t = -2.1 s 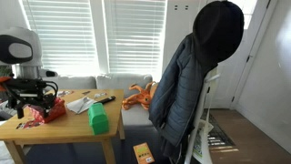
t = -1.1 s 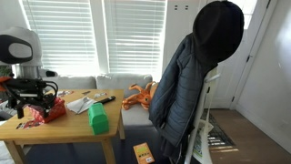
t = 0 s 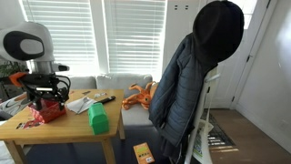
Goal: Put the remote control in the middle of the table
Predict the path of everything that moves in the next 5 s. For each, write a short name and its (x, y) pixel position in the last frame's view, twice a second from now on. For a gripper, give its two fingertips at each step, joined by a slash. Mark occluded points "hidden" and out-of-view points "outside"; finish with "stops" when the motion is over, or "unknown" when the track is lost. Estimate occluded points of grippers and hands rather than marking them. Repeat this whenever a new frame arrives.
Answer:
black remote control: (105, 101) (105, 101) (105, 101) (105, 101) (105, 101) (105, 101) (104, 100) (96, 96) (81, 87) (63, 95) (62, 99)
gripper: (61, 111)/(40, 111) (85, 99)/(69, 97) (96, 96)/(86, 93) (102, 97)/(94, 93) (103, 101)/(96, 97) (104, 103)/(97, 99) (103, 105)/(99, 102) (101, 102)/(97, 100) (85, 90)/(80, 89) (65, 98)/(58, 98) (64, 103)/(56, 102)

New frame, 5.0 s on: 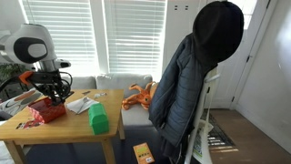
black remote control: (62, 99) (64, 108) (63, 108) (60, 105) (58, 103) (59, 106) (60, 108) (63, 109) (65, 109) (67, 109) (65, 113)
red woven basket: (47, 109) (47, 109) (44, 109) (37, 108) (32, 107) stops
gripper: (64, 103)/(56, 102) (66, 112)/(58, 111) (68, 110)/(61, 110) (66, 106)/(59, 106) (57, 105)/(49, 104) (57, 107)/(48, 107) (63, 114)/(53, 116) (69, 111)/(60, 114) (72, 109)/(65, 113) (73, 110)/(68, 115) (70, 113)/(65, 118)

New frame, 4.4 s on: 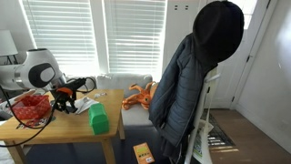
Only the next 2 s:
black remote control: (67, 108) (66, 112) (64, 116) (62, 119) (62, 119)
gripper: (74, 108)/(68, 113) (70, 113)/(65, 118) (67, 116)/(62, 121) (69, 116)/(63, 123) (68, 108)/(55, 117)

